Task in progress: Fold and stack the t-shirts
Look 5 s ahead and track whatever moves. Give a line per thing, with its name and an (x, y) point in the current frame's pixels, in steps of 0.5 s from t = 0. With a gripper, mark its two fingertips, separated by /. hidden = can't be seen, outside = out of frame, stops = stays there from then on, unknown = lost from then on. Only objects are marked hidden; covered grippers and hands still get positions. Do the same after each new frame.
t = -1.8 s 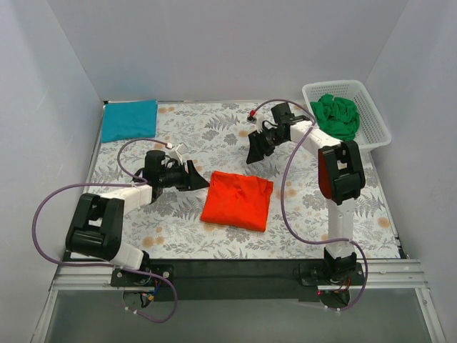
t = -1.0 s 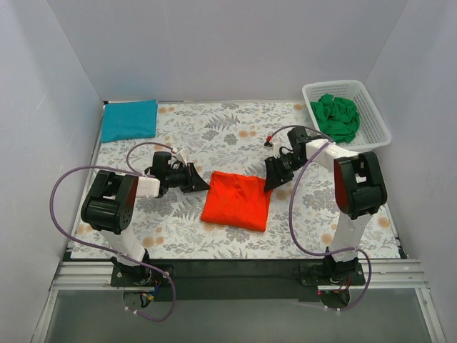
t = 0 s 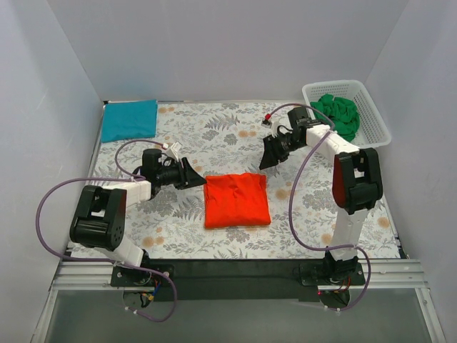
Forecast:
red t-shirt: (236, 201) (236, 201) (236, 201) (236, 200) (236, 197) (235, 194) stops
robot's left gripper: (205, 182)/(207, 177) (207, 176)/(210, 169) (210, 179)/(212, 173) (211, 175)/(212, 175) (206, 171)/(206, 171) (205, 170)/(206, 170) (199, 175)/(202, 169) (207, 186)/(209, 182) (210, 187)/(211, 186) (205, 186)/(205, 186) (203, 187)/(207, 182)
robot's right gripper: (259, 168)/(263, 165) (255, 170)/(260, 168) (254, 173)/(259, 171) (256, 176)/(256, 175) (262, 168)/(262, 168) (263, 171)/(263, 170) (265, 170)/(270, 168) (264, 188)/(267, 187) (265, 190)/(266, 190) (266, 190)/(266, 190) (263, 184)/(267, 184)

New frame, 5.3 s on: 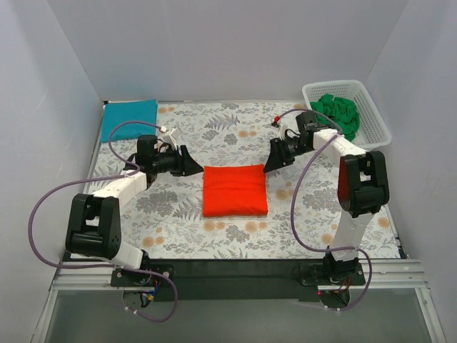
red t-shirt: (235, 191) (235, 191) (236, 185) (236, 184) (240, 184) (239, 185) (238, 186) (238, 186) (238, 187) (244, 180) (244, 179)
robot's left gripper: (202, 171)/(205, 166) (216, 168)/(217, 165) (212, 156)/(213, 152) (232, 195)/(233, 191) (226, 203)/(228, 199) (224, 185)/(226, 181) (234, 176)/(235, 171) (222, 178)/(223, 173) (227, 165)/(228, 160) (213, 159)/(214, 148) (179, 162)/(181, 144)
robot's right gripper: (263, 171)/(268, 169) (255, 175)/(255, 175) (255, 158)/(257, 158) (236, 195)/(237, 195) (246, 206)/(247, 207) (246, 176)/(247, 176) (240, 176)/(241, 176) (249, 175)/(251, 175) (250, 171)/(251, 172) (253, 157)/(257, 159) (222, 166)/(227, 159)

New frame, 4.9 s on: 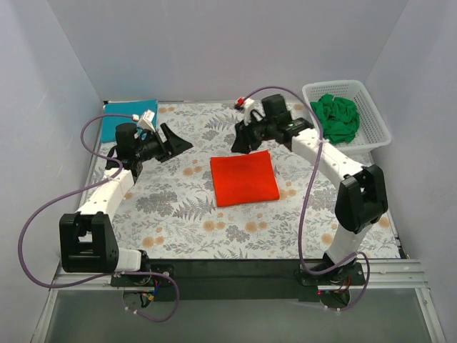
red t-shirt: (244, 179) (244, 179) (244, 179) (244, 178) (243, 178) (240, 178) (238, 179) (227, 172) (208, 158) (173, 127) (159, 116)
robot's left gripper: (187, 152)/(189, 137) (170, 174)/(171, 153) (171, 179)/(172, 157) (193, 191)/(194, 169) (208, 185)/(208, 163) (215, 173)/(214, 158) (218, 167)/(217, 155) (216, 159)/(216, 159) (196, 140)/(196, 139) (162, 102)/(162, 102) (152, 93)/(152, 93)
robot's right gripper: (231, 150)/(236, 144) (216, 206)/(219, 198) (219, 209)/(221, 203) (218, 196)/(218, 196) (214, 190)/(214, 190) (212, 186)/(212, 186) (209, 185)/(209, 185) (205, 183)/(209, 177) (218, 171)/(232, 157) (227, 174)/(240, 160) (227, 175)/(240, 162)

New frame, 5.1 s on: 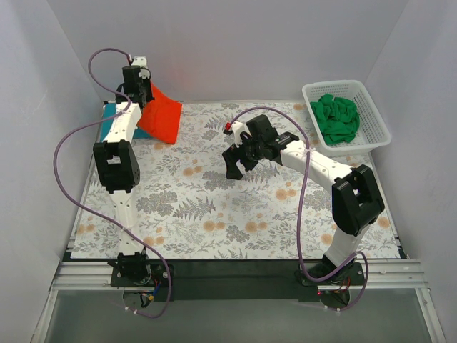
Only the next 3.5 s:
red t-shirt: (158, 115) (152, 111) (149, 107) (143, 105) (139, 113) (134, 114) (130, 116) (127, 118)
robot's left gripper: (151, 92)/(151, 92) (147, 88)/(147, 88) (146, 82)/(146, 82) (139, 81)/(139, 81) (133, 91)/(133, 91) (123, 94)/(123, 94) (118, 98)/(123, 96) (98, 94)/(117, 86)
robot's right gripper: (227, 176)/(240, 162) (226, 176)/(240, 162) (226, 177)/(240, 164) (226, 178)/(239, 165) (226, 181)/(239, 168) stops

